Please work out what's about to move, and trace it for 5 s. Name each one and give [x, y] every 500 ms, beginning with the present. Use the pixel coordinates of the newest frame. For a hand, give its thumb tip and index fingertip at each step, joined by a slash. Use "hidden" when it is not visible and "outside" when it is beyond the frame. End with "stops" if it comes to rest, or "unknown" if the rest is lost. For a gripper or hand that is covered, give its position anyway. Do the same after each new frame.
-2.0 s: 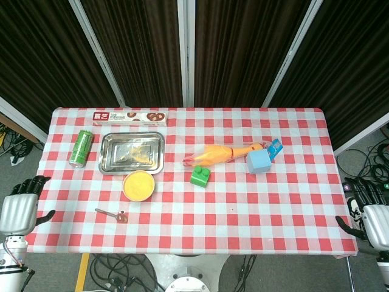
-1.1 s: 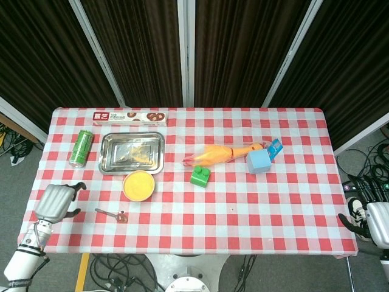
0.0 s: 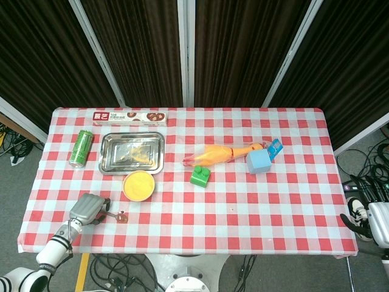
metal spoon: [114, 215] [114, 216] [114, 201] [124, 187] [132, 185] [135, 185] [135, 185] [135, 185] [135, 185] [133, 184] [129, 179]
left hand: [105, 215]/[108, 209] [105, 214]/[108, 210] [104, 199]/[107, 194] [114, 185]/[117, 180] [122, 183]/[125, 177] [123, 182]/[126, 175] [122, 182]/[126, 174] [126, 184]/[130, 177] [127, 184]/[130, 178] [126, 182]/[129, 177] [122, 176]/[125, 172]
right hand: [341, 215]/[351, 176] [342, 215]/[352, 176] [343, 214]/[354, 175] [344, 214]/[354, 175] [345, 214]/[356, 175] [346, 211]/[358, 172] [349, 208]/[362, 170] [350, 209]/[363, 172] stops

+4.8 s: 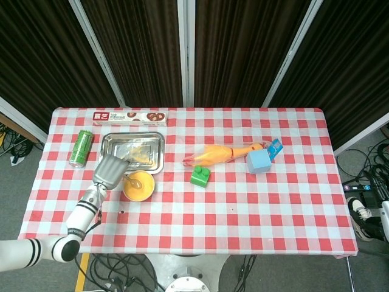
left hand: [122, 177]/[125, 173] [123, 175]/[127, 169] [126, 174]/[132, 166] [129, 177]/[136, 170] [128, 180]/[137, 173] [122, 178]/[126, 172] [122, 175]/[126, 169] [126, 175]/[133, 169] [124, 179]/[132, 172] [124, 180]/[130, 174] [123, 180]/[127, 173]

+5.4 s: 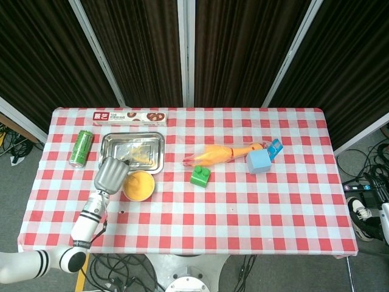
metal spoon: [128, 178] [131, 181] [130, 182] [132, 183] [134, 183] [132, 180] [135, 181] [133, 176] [132, 172] [124, 158] [122, 154]
left hand: [122, 176]/[126, 169] [129, 175]/[138, 169] [128, 176]/[136, 170] [130, 178]/[137, 172] [131, 177]/[138, 171] [128, 174]/[135, 167] [132, 175]/[140, 169] [130, 170]/[138, 163] [126, 169]/[132, 163] [117, 159]/[120, 151] [102, 153]/[103, 134]

